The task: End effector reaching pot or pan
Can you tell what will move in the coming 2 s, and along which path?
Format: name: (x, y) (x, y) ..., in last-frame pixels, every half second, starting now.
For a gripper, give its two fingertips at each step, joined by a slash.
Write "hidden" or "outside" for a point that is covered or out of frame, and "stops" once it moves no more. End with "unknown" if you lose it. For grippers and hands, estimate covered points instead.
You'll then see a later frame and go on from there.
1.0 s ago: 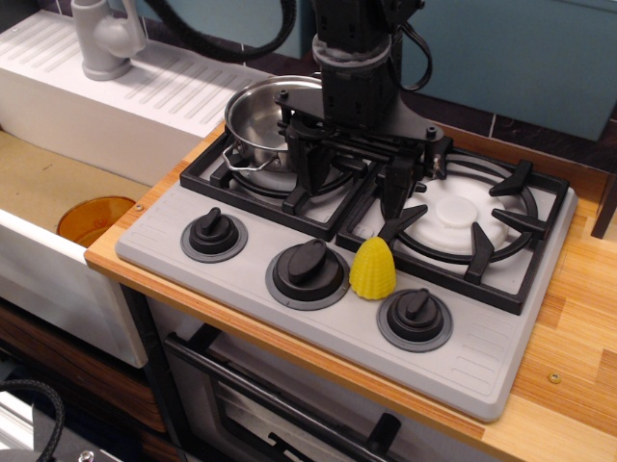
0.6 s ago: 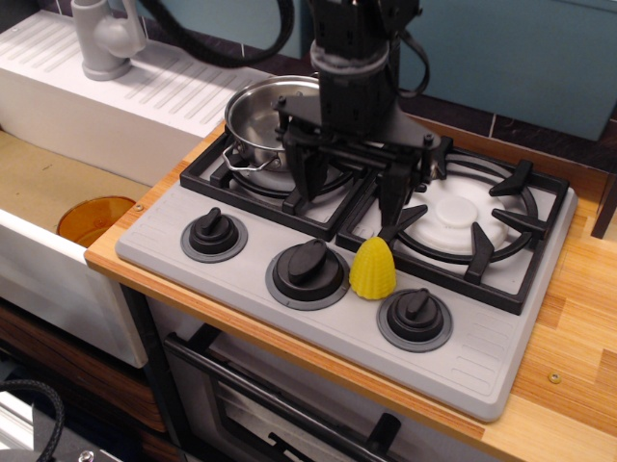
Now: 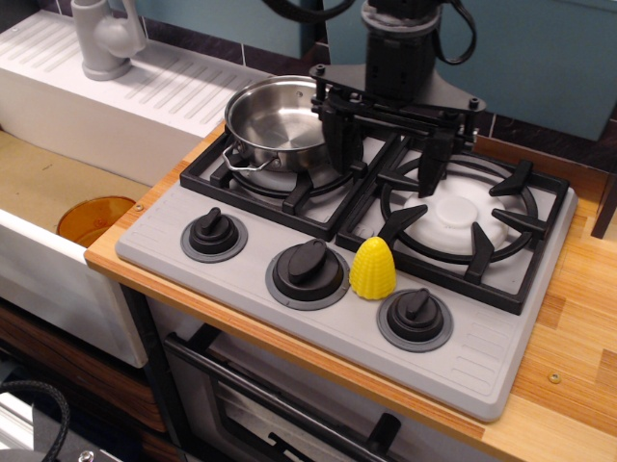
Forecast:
silver metal pot: (286, 125) (286, 125) (286, 125) (289, 126) (304, 132)
black robot gripper: (341, 172)/(425, 196) (335, 156)/(415, 179) (318, 133)/(391, 154) (320, 137)/(390, 158) (341, 160)/(405, 182)

